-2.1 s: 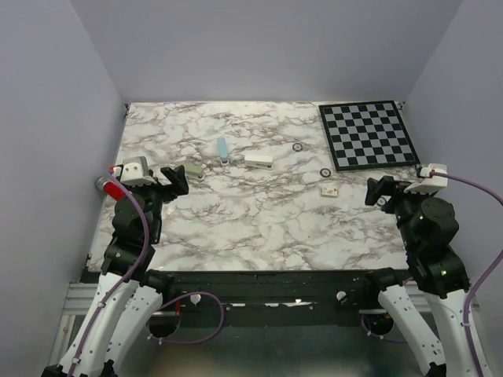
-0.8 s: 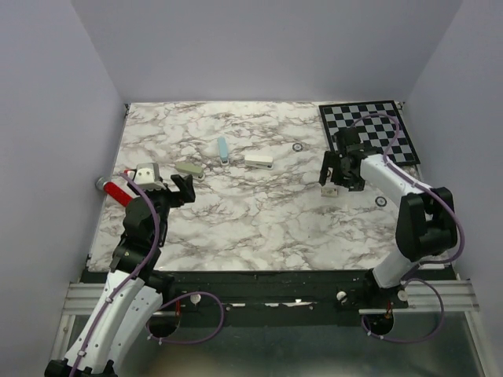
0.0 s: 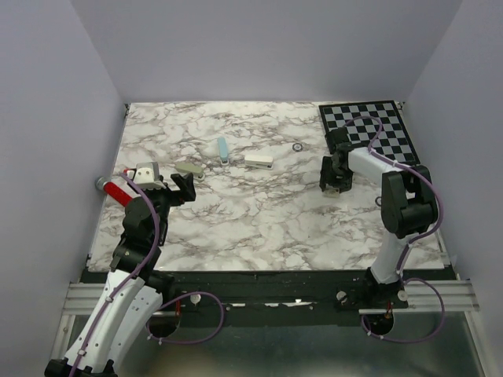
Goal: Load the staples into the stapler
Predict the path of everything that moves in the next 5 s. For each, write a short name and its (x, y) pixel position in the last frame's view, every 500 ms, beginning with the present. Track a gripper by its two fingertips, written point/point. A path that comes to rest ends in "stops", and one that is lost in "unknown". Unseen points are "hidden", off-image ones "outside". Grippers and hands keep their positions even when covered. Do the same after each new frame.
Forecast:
cream staple box sleeve: (329, 191) (314, 196) (282, 215) (281, 217) stops
robot's left gripper: (163, 175)/(191, 173) (166, 175)/(193, 173) (186, 182)/(209, 179) (213, 199)/(233, 192) (248, 212)/(267, 208) (254, 219)/(272, 215) (260, 219)/(275, 215) (266, 218)/(272, 215) stops
robot's right gripper: (325, 190)/(339, 192) (307, 196)/(320, 196) (274, 214)/(290, 211) (279, 208)/(297, 207) (287, 213)/(297, 214) (284, 212)/(290, 213) (285, 214)/(285, 214) stops

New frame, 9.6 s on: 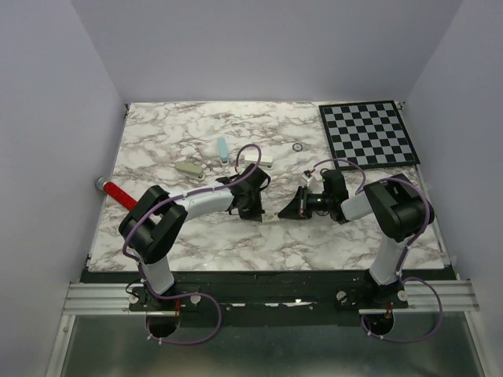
cream staple box sleeve: (270, 218) (268, 219) (266, 219) (266, 219) (266, 219) (267, 219) (270, 218) (280, 216) (295, 210) stops
robot's left gripper: (261, 218)/(261, 218) (256, 219)/(256, 219) (257, 220)/(257, 220) (257, 220)/(257, 220) (257, 220)/(257, 220) (257, 219)/(257, 219) (252, 219)/(252, 219) (246, 220)/(246, 220) (259, 215)/(259, 215) (239, 213)/(254, 210) (181, 176)/(203, 165)
robot's right gripper: (278, 215)/(278, 215) (280, 216)/(280, 216) (278, 217)/(280, 218) (274, 216)/(276, 218) (274, 217)/(274, 217) (274, 217)/(274, 217) (278, 215)/(278, 215) (287, 212)/(287, 212) (303, 209)/(303, 209) (310, 205)/(318, 210) (314, 197)/(334, 203)

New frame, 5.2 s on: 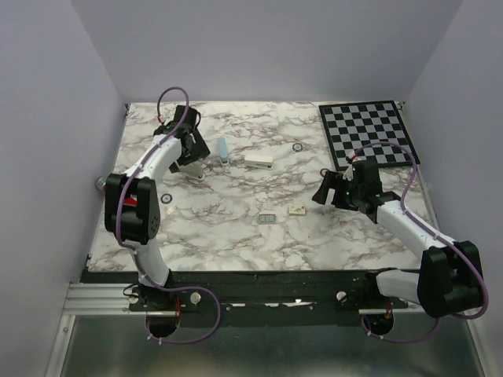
olive green stapler: (189, 170) (190, 171) (199, 182) (218, 207) (225, 209) (226, 207) (226, 207) (226, 207) (226, 207) (228, 206) (239, 203)
robot's left gripper: (180, 169)/(202, 158) (185, 174)/(200, 166) (191, 185)/(197, 182) (218, 211)/(225, 209) (221, 219)/(242, 209) (236, 213)/(256, 202) (228, 191)/(253, 188) (222, 187)/(241, 198) (231, 197)/(240, 204) (233, 198)/(239, 203) (245, 188)/(251, 193)
robot's right gripper: (314, 197)/(335, 202) (315, 200)/(336, 204) (315, 200)/(336, 205) (311, 201)/(332, 204) (309, 202)/(330, 205) (310, 201)/(330, 204) (309, 199)/(329, 200) (307, 198)/(327, 196) (307, 198)/(327, 196) (304, 199)/(323, 196) (282, 197)/(298, 192)

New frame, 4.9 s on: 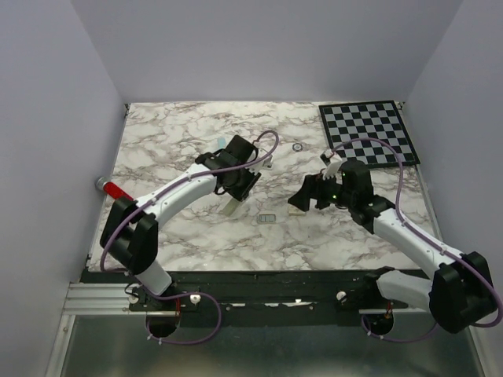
olive green stapler: (234, 204) (254, 198) (254, 196) (254, 195) (256, 190) (272, 167) hidden hidden hidden hidden (284, 171)
robot's left gripper: (240, 193)/(246, 198) (255, 186)/(261, 191) (257, 183)/(263, 188) (258, 182)/(263, 188) (255, 180)/(261, 185) (236, 176)/(237, 177) (233, 166)/(253, 174) (267, 150)/(286, 171) (277, 160)/(290, 178) (284, 170)/(288, 175) (268, 160)/(272, 166)
robot's right gripper: (289, 200)/(306, 195) (267, 189)/(280, 184) (267, 182)/(273, 180) (264, 183)/(268, 182) (266, 181)/(266, 181) (293, 156)/(293, 156) (295, 154)/(295, 154) (290, 166)/(290, 166) (291, 170)/(291, 170) (292, 169)/(292, 169) (302, 160)/(302, 160)

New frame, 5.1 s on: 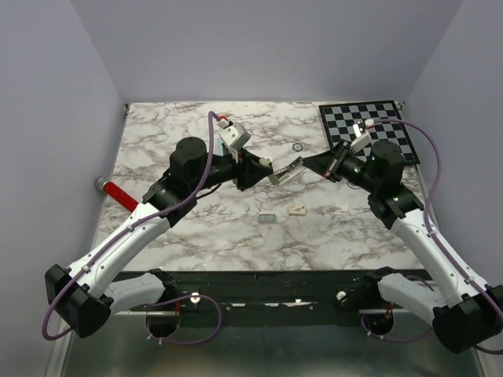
olive green stapler: (284, 171) (283, 170) (293, 160) (293, 161) hidden hidden (275, 179) (272, 184) (252, 206) (255, 230) (257, 236)
robot's left gripper: (266, 162)/(270, 167) (259, 168)/(264, 172) (249, 172)/(249, 172) (241, 144)/(263, 155) (276, 151)/(294, 175) (286, 165)/(293, 180) (285, 173)/(290, 184) (284, 178)/(287, 184) (259, 203)/(261, 208) (256, 233)/(257, 238) (257, 240)/(258, 244)
robot's right gripper: (304, 160)/(304, 160) (308, 164)/(308, 164) (327, 152)/(327, 152) (322, 151)/(322, 151) (312, 163)/(312, 163) (306, 167)/(306, 167) (302, 170)/(302, 170) (300, 172)/(300, 172) (297, 176)/(307, 181) (315, 187)/(330, 193) (316, 192)/(333, 197)

